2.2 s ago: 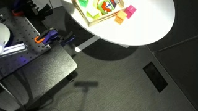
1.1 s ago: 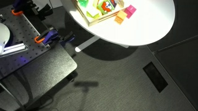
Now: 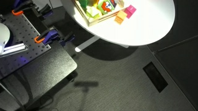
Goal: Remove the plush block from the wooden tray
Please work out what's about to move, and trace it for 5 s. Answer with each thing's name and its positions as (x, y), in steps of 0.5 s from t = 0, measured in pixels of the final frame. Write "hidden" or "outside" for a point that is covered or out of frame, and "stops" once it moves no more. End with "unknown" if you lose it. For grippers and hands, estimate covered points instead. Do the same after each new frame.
colorful plush block: (107, 5) (107, 5) (107, 5) (107, 5) (107, 5) (107, 5) (107, 5) (107, 5) (108, 5) (109, 6) (114, 4)

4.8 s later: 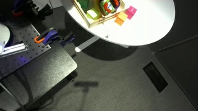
colorful plush block: (110, 6) (119, 1) hidden hidden (129, 4) stops

